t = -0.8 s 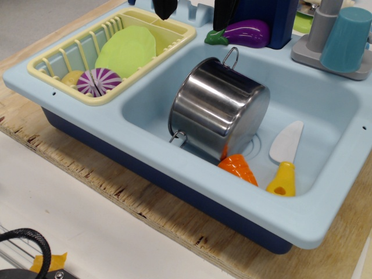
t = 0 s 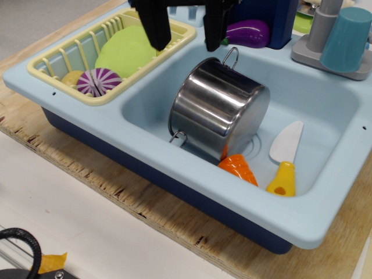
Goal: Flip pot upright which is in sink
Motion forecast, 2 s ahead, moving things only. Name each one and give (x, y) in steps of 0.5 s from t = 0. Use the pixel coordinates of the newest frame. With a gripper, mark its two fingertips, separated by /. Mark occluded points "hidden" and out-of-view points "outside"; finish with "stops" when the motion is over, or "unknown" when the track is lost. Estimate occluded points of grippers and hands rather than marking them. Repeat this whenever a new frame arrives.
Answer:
stainless steel pot: (219, 109) (219, 110) (220, 111) (229, 114) (226, 102)
orange toy carrot: (239, 173) (242, 174) (245, 176) (250, 179) (247, 182)
black robot gripper: (160, 50)/(212, 51) (169, 71)/(222, 66) (185, 87)/(240, 82) (210, 97)/(257, 98) (243, 103)/(266, 111)

